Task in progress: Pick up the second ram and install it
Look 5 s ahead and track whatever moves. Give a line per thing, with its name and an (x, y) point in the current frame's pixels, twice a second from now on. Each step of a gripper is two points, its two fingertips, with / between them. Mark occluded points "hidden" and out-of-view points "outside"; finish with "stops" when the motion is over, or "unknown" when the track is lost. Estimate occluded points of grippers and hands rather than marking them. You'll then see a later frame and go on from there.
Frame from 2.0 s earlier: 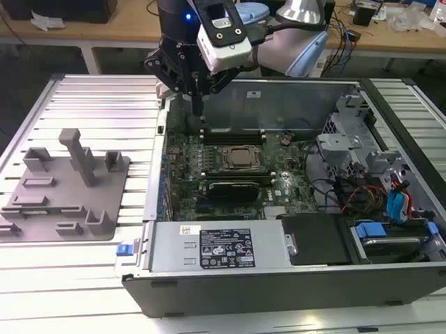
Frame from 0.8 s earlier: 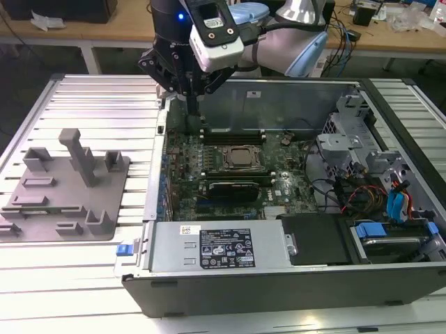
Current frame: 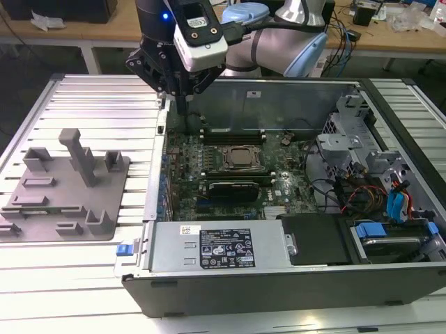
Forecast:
gripper: (178, 123)/(178, 123) (171, 123)/(171, 123) (164, 123)/(164, 123) (159, 123)/(159, 123) (150, 123)/(150, 123) (141, 123)/(141, 123) (130, 123)/(130, 123) (120, 123)/(120, 123) (109, 122)/(109, 122) (96, 122)/(96, 122) (87, 122)/(87, 122)

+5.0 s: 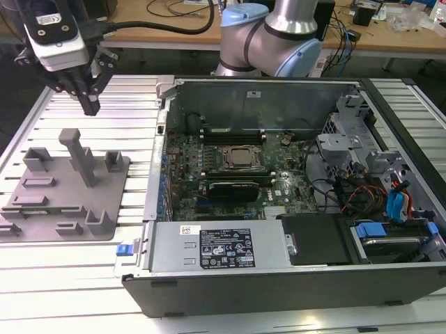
gripper: (87, 122)/(87, 122) (75, 122)/(75, 122) (61, 122)/(61, 122) (45, 122)/(45, 122) (33, 123)/(33, 123) (27, 124)/(27, 124) (21, 128)/(21, 128) (15, 130)/(15, 130) (9, 131)/(9, 131) (5, 133)/(5, 133) (3, 139)/(3, 139)

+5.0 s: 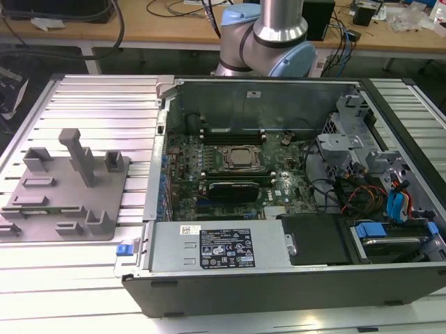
gripper: (3, 139)/(3, 139) (3, 145)/(3, 145) (4, 152)/(4, 152) (5, 159)/(5, 159) (6, 165)/(6, 165) (5, 170)/(5, 170) (4, 177)/(4, 177) stops

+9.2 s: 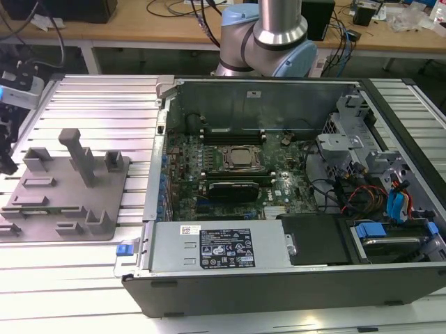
gripper: outside outside (1, 184)/(1, 184) (3, 187)/(3, 187) (5, 190)/(5, 190) (7, 192)/(7, 192) (8, 194)/(8, 194) (10, 196)/(10, 196) (12, 199)/(12, 199) (15, 203)/(15, 203) (17, 207)/(17, 207)

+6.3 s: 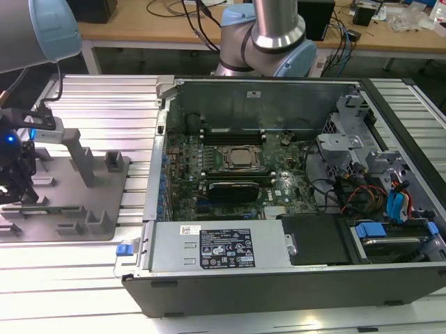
gripper: (20, 212)/(20, 212) (23, 206)/(17, 218) (24, 207)/(19, 219) (24, 209)/(20, 222) (24, 212)/(20, 224) (24, 213)/(20, 224) (23, 215)/(20, 223) (23, 215)/(20, 223) (22, 218)/(21, 221) stops

